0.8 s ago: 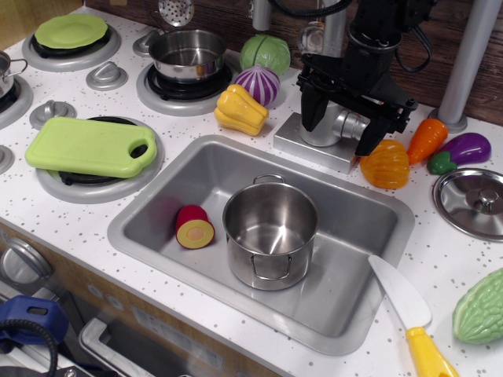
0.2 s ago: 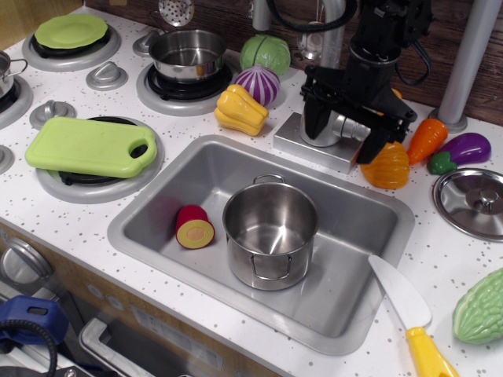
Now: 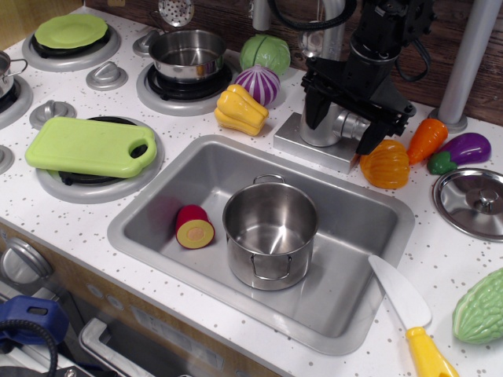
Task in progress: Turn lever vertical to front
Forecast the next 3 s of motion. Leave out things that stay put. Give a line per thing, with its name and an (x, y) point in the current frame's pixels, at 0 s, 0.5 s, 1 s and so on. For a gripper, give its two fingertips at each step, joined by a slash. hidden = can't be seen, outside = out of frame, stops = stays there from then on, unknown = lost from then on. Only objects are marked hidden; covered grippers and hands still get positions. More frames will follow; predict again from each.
silver faucet lever: (367, 111) (367, 111) (367, 111) (365, 114) (363, 120) (360, 126) (358, 130)
black robot gripper: (311, 128)/(362, 154) (340, 103)/(389, 129) (344, 100)/(388, 125) (344, 106)/(384, 129) (342, 120)/(378, 137) (339, 134)/(372, 146) (338, 142)/(368, 152)

